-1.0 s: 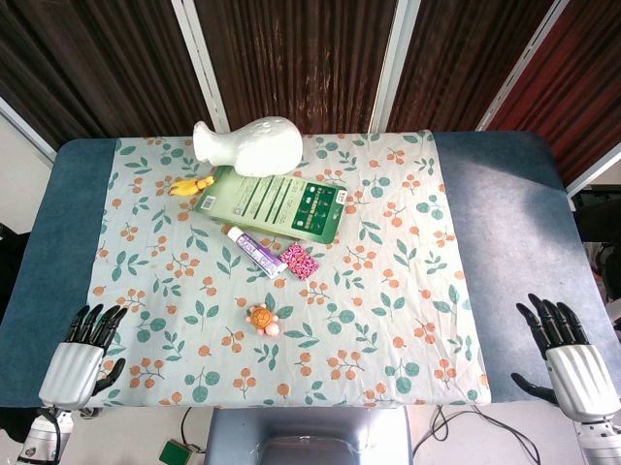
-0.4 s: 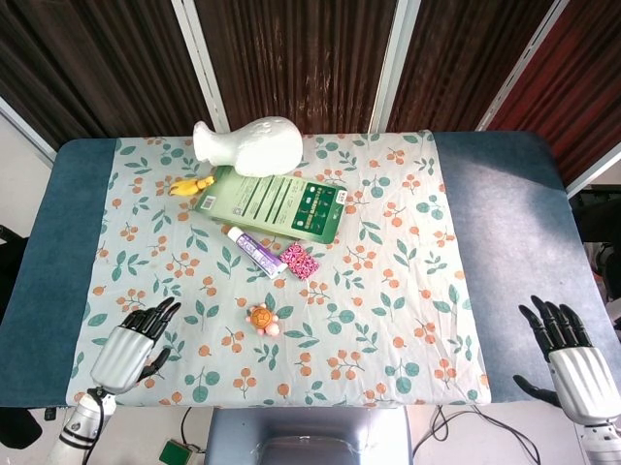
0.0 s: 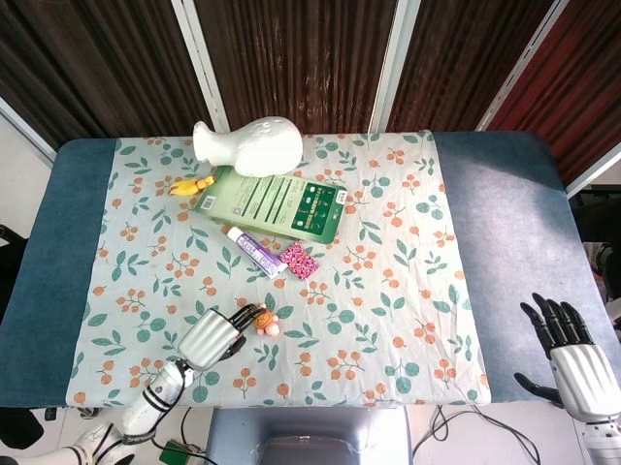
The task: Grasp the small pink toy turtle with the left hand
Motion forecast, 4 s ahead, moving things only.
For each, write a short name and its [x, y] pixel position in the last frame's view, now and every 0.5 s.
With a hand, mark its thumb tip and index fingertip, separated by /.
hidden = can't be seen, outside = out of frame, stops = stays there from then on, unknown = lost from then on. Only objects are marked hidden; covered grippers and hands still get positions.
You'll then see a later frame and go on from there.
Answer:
left robot hand: [244, 338]/[265, 310] [261, 327]/[279, 305] [260, 321]/[271, 303] [261, 320]/[271, 304] [260, 319]/[268, 303] [261, 319]/[268, 302] [260, 319]/[278, 292] [224, 329]/[242, 289] [112, 349]/[103, 300]
right robot hand: [516, 374]/[522, 303] [524, 375]/[535, 303] [527, 375]/[540, 302] [527, 375]/[540, 303] [528, 376]/[540, 303] [528, 376]/[540, 303] [527, 376]/[538, 304] [521, 377]/[529, 306] [510, 373]/[514, 303]

